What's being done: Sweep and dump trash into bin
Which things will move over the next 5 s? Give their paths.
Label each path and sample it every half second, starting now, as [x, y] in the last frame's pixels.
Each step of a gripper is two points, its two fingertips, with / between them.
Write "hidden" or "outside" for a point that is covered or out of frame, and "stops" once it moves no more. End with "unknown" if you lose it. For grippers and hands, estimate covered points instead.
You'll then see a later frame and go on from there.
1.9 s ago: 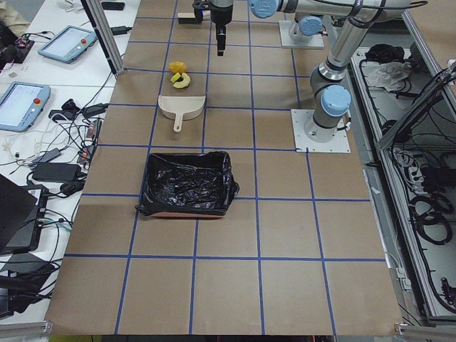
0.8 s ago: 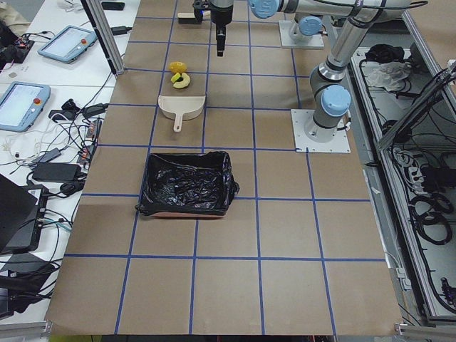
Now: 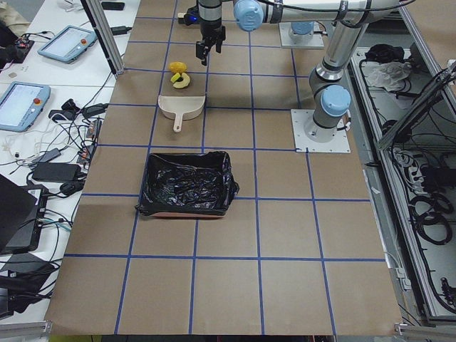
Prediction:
hand brush with black bristles: [195, 17] [195, 17] [195, 17] [195, 17] [195, 17] [194, 17] [194, 16] [191, 14] [188, 17] [185, 26] [184, 38]
robot's left gripper: [206, 65]/[218, 53] [194, 77]/[215, 72] [176, 95]/[198, 95] [160, 106]/[180, 108] [160, 116]/[178, 117] [168, 119]/[187, 116] [170, 124]/[189, 121] [171, 127]/[189, 124] [175, 127]/[184, 125] [175, 125]/[182, 124] [174, 123]/[181, 122]
robot's right gripper: outside outside [215, 9]/[215, 1] [214, 16]/[215, 9] [216, 19]/[216, 13] [216, 19]/[216, 14] [215, 18]/[215, 15] [212, 15]/[212, 12] [210, 18]/[210, 15] [207, 28]/[208, 26] [208, 44]/[208, 41]

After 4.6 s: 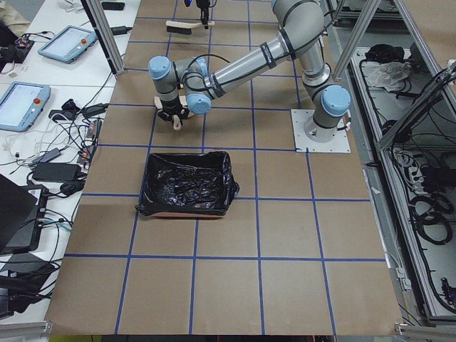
hand brush with black bristles: [185, 27] [184, 40] [184, 53] [185, 62] [185, 67] hidden hidden hidden hidden hidden hidden
curved pale bread piece: [183, 81] [183, 81] [183, 81] [182, 84] [182, 88] [181, 92] [181, 96] [181, 98] [181, 99] [181, 100] hidden
robot's right gripper: [207, 30]/[208, 27] [208, 46]/[208, 43] [209, 56]/[210, 53] [210, 64]/[211, 61] [208, 73]/[209, 70] [207, 82]/[208, 79] [207, 89]/[209, 86] [207, 97]/[209, 95] [211, 95]/[213, 93] [213, 89]/[215, 87] [205, 69]/[207, 66]

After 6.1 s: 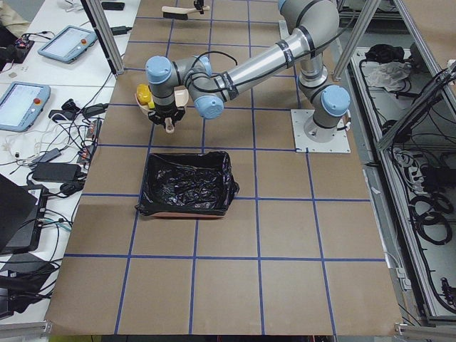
beige dustpan: [163, 103] [165, 116] [168, 130] [170, 144] [179, 153] [183, 161] [188, 169] [193, 179] [194, 184] [192, 186] [191, 188]
hand brush with black bristles: [180, 12] [184, 13] [189, 14] [193, 15] stops
orange-yellow toy potato: [144, 93] [146, 106] [149, 119] [151, 131] [163, 140] [166, 145] hidden hidden hidden hidden [195, 168]
yellow-green sponge: [153, 103] [156, 116] [158, 130] [161, 143] [170, 153] [171, 159] [178, 167] [188, 174] [193, 176] [192, 173] [192, 170]
curved pale bread piece: hidden hidden hidden [171, 149] [179, 158] hidden hidden [193, 184] [194, 183] [196, 181] [198, 179]
robot's left gripper: [166, 126]/[173, 125] [164, 127]/[172, 126] [173, 147]/[182, 144] [181, 174]/[191, 171] [185, 187]/[195, 185] [181, 194]/[191, 194] [178, 202]/[188, 202] [174, 208]/[184, 210] [166, 206]/[176, 209] [156, 203]/[166, 207] [152, 199]/[161, 204]
robot's right gripper: [203, 15]/[203, 12] [207, 15]/[208, 12] [211, 17]/[211, 14] [214, 17]/[214, 14] [215, 18]/[215, 15] [214, 17]/[214, 15] [214, 18]/[214, 15] [214, 19]/[215, 16] [214, 19]/[214, 12] [212, 8]/outside outside

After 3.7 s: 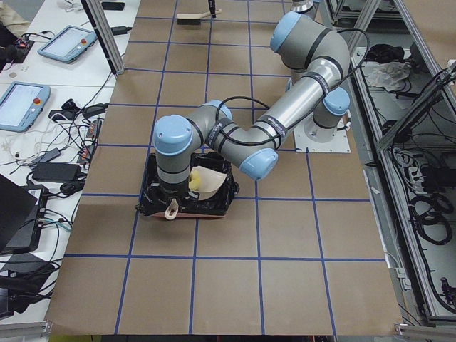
beige dustpan: [195, 183] [193, 185] [192, 187] [189, 188] [185, 187] [182, 171] [181, 144] [179, 124] [177, 108] [176, 100] [176, 102]
yellow-green sponge: [193, 178] [193, 175] [192, 171] [194, 170] [202, 176] [206, 178] stops
curved pale bread piece: [193, 184] [195, 182] [197, 180] [201, 179] [212, 180] [217, 181] stops
robot's left gripper: [170, 207]/[180, 210] [161, 206]/[171, 210] [154, 200]/[163, 205] [152, 196]/[160, 201] [146, 190]/[154, 195] [147, 178]/[155, 183] [152, 156]/[160, 160] [150, 135]/[158, 138] [159, 127]/[166, 128] [165, 117]/[173, 117] [169, 121]/[175, 121]
robot's right gripper: [214, 19]/[214, 15] [213, 16]/[213, 7] outside outside outside outside outside outside stops

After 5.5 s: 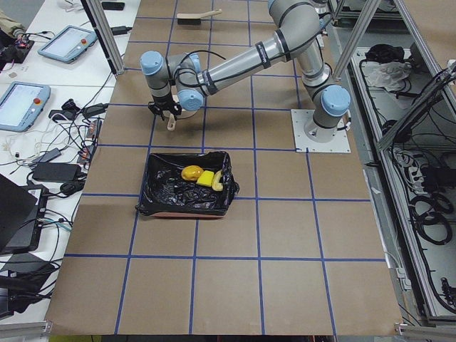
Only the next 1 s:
robot's left gripper: [164, 119]/[176, 119] [160, 100]/[172, 99] [165, 72]/[176, 69]

